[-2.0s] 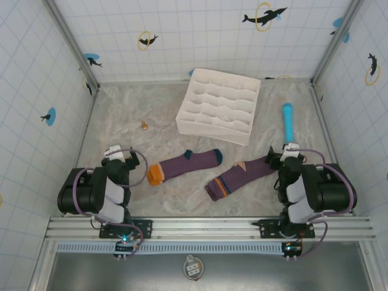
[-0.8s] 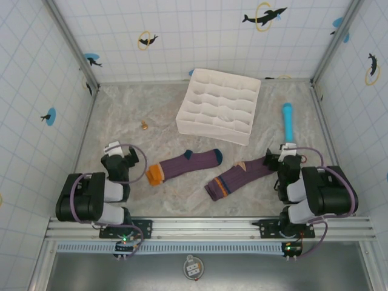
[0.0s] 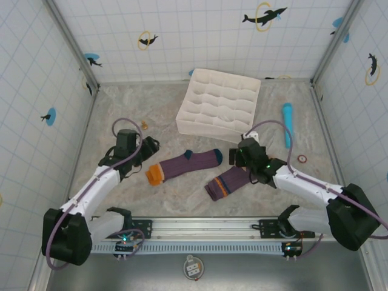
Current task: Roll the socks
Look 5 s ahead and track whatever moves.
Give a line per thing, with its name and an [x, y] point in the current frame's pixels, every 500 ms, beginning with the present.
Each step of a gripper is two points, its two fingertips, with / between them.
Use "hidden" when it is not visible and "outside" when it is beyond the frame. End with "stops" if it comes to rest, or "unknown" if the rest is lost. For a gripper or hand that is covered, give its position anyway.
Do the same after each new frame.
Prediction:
robot's left gripper: [145, 153]/[157, 142] [176, 173]/[185, 164] [195, 181]/[204, 176] [199, 187]/[210, 182] [206, 187]/[215, 183] [210, 185]/[210, 185] [210, 185]/[210, 185] [211, 185]/[211, 185] [212, 185]/[213, 184] [209, 187]/[215, 182] [205, 179]/[215, 172]
robot's right gripper: [231, 150]/[253, 149] [220, 168]/[239, 163] [229, 172]/[246, 169] [231, 174]/[248, 172] [228, 183]/[245, 178] [219, 201]/[232, 190] [213, 202]/[224, 190] [214, 200]/[224, 189] [212, 196]/[220, 187] [215, 190]/[216, 190] [217, 191]/[218, 191]

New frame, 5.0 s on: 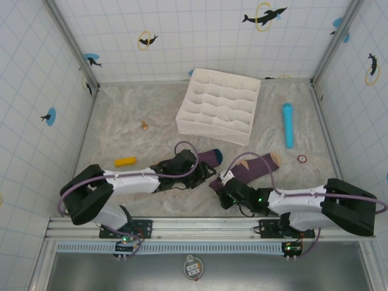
purple sock with striped cuff: [245, 172] [250, 171] [254, 169] [257, 169] [257, 169] [258, 168] [259, 168] [253, 168] [248, 169] stops
robot's left gripper: [205, 179]/[215, 172] [201, 177]/[210, 172] [204, 180]/[212, 177] [212, 181]/[220, 179] [218, 179]/[225, 178] [227, 180]/[232, 180] [229, 178]/[229, 178] [219, 176]/[219, 176] [214, 179]/[214, 179] stops
robot's right gripper: [217, 191]/[218, 191] [223, 190]/[224, 190] [229, 185]/[230, 185] [232, 184]/[232, 185] [232, 184]/[232, 185] [231, 184]/[232, 184] [230, 182]/[233, 185] [220, 178]/[233, 176] [218, 190]/[229, 180] [213, 188]/[222, 179] [218, 185]/[218, 185]

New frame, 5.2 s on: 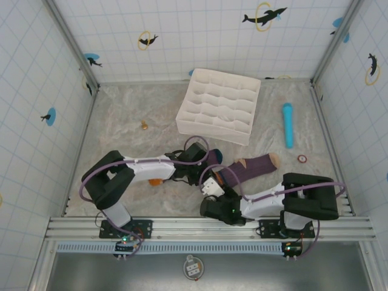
purple sock with striped cuff: [247, 171] [248, 170] [250, 170] [252, 169] [254, 168] [254, 168] [255, 168] [250, 169] [245, 170] [241, 172] [240, 171]
robot's left gripper: [208, 180]/[215, 177] [202, 176]/[218, 167] [202, 174]/[216, 167] [208, 178]/[220, 174] [214, 178]/[224, 176] [221, 176]/[228, 174] [227, 174]/[229, 174] [223, 174]/[223, 174] [211, 176]/[212, 176] stops
robot's right gripper: [217, 186]/[218, 185] [221, 186]/[222, 185] [226, 183]/[227, 183] [229, 182]/[229, 182] [232, 181]/[233, 181] [232, 181]/[233, 182] [232, 181]/[233, 182] [228, 181]/[237, 184] [215, 189]/[227, 182] [211, 191]/[221, 181] [212, 185]/[217, 180]

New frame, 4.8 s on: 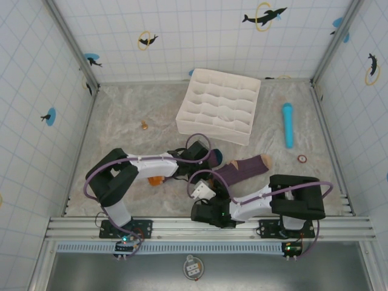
robot's left gripper: [210, 178]/[211, 177] [208, 179]/[212, 176] [203, 172]/[217, 163] [199, 171]/[212, 164] [204, 176]/[215, 172] [211, 180]/[220, 176] [218, 178]/[224, 176] [220, 176]/[221, 176] [211, 175]/[212, 175] stops
robot's right gripper: [208, 187]/[216, 179] [215, 183]/[216, 182] [216, 181]/[217, 180] [220, 183]/[221, 183] [223, 183]/[224, 183] [225, 182]/[226, 183] [226, 182]/[227, 182] [225, 181]/[232, 185] [214, 187]/[226, 181] [208, 190]/[219, 180] [214, 186]/[218, 182]

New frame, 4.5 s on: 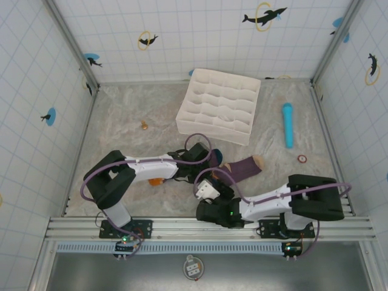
purple sock with striped cuff: [238, 171] [239, 170] [241, 170] [242, 170] [242, 172] [243, 172] [246, 172] [251, 174] [251, 174] [250, 174] [242, 171]
robot's left gripper: [210, 176]/[210, 176] [209, 177]/[210, 177] [200, 177]/[214, 171] [196, 169]/[211, 162] [198, 169]/[211, 161] [207, 174]/[219, 170] [214, 176]/[225, 174] [222, 174]/[231, 173] [228, 174]/[234, 173] [232, 172]/[233, 172] [213, 167]/[215, 167]
robot's right gripper: [208, 190]/[219, 180] [214, 186]/[218, 182] [219, 183]/[220, 182] [220, 181]/[222, 180] [225, 183]/[226, 183] [226, 181]/[227, 182] [229, 180]/[230, 181] [233, 178]/[234, 180] [234, 179]/[235, 180] [233, 178]/[235, 181] [228, 177]/[238, 182]

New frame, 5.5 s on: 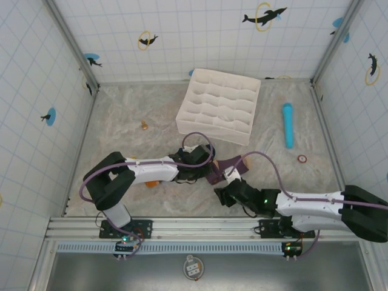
purple sock with striped cuff: [229, 169] [229, 170] [229, 171] [231, 169] [234, 170] [234, 173] [237, 176] [242, 178] stops
robot's left gripper: [205, 170]/[206, 170] [206, 174]/[207, 173] [206, 175]/[207, 175] [200, 176]/[207, 173] [195, 175]/[211, 167] [196, 173]/[211, 164] [201, 176]/[213, 171] [214, 175]/[224, 173] [222, 174]/[230, 172] [228, 171]/[229, 171] [227, 171]/[228, 171]
robot's right gripper: [215, 189]/[228, 182] [208, 187]/[220, 176] [207, 183]/[217, 174] [211, 179]/[214, 178] [220, 180]/[222, 180] [223, 179]/[225, 180] [226, 179]/[227, 180] [230, 180]/[230, 181] [231, 179]/[232, 180] [232, 177]/[232, 179] [230, 176]/[236, 182]

